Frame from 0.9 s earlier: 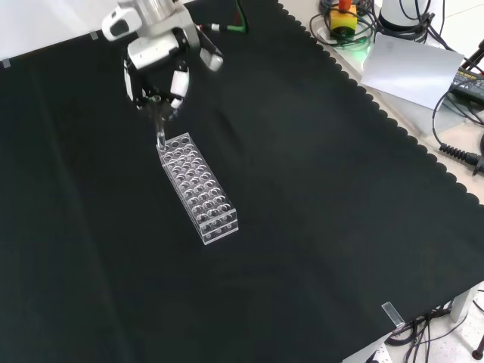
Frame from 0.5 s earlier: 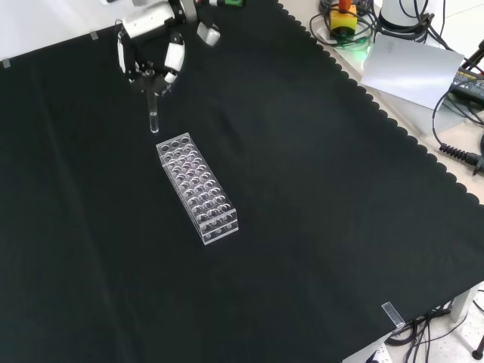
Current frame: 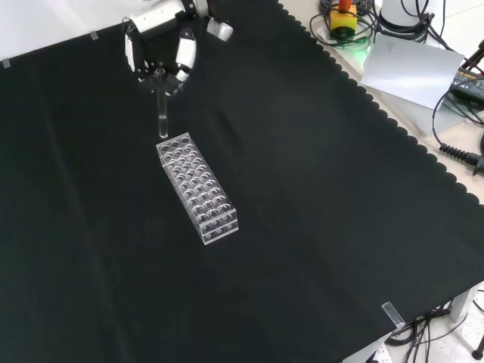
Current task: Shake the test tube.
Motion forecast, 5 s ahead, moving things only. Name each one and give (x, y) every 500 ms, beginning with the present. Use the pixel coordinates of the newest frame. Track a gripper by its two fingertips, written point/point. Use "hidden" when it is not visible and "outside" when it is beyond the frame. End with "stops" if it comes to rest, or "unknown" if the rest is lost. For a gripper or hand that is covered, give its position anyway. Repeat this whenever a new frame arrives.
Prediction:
clear test tube: (162, 104) (178, 117) (160, 79) (154, 64) (166, 82) (177, 101) (181, 110) (158, 75) (145, 39) (153, 54) (166, 80)
robot gripper: (154, 85)/(168, 86) (169, 101)/(185, 102) (152, 62)/(166, 63) (146, 46)/(160, 48) (158, 66)/(172, 68) (170, 86)/(185, 87) (174, 95)/(189, 97) (151, 59)/(164, 60) (138, 24)/(151, 25) (146, 38)/(159, 39) (158, 65)/(172, 65)

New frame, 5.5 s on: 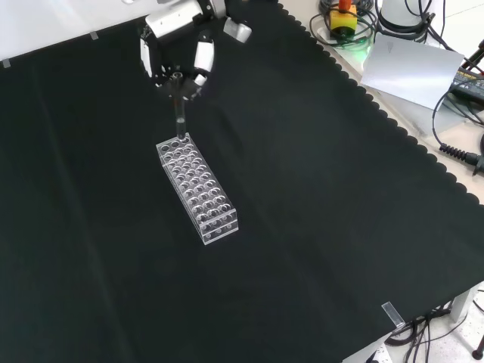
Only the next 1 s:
clear test tube: (179, 107) (156, 72) (144, 33)
robot gripper: (171, 91)/(185, 91) (147, 54)/(161, 54) (137, 17)/(150, 18)

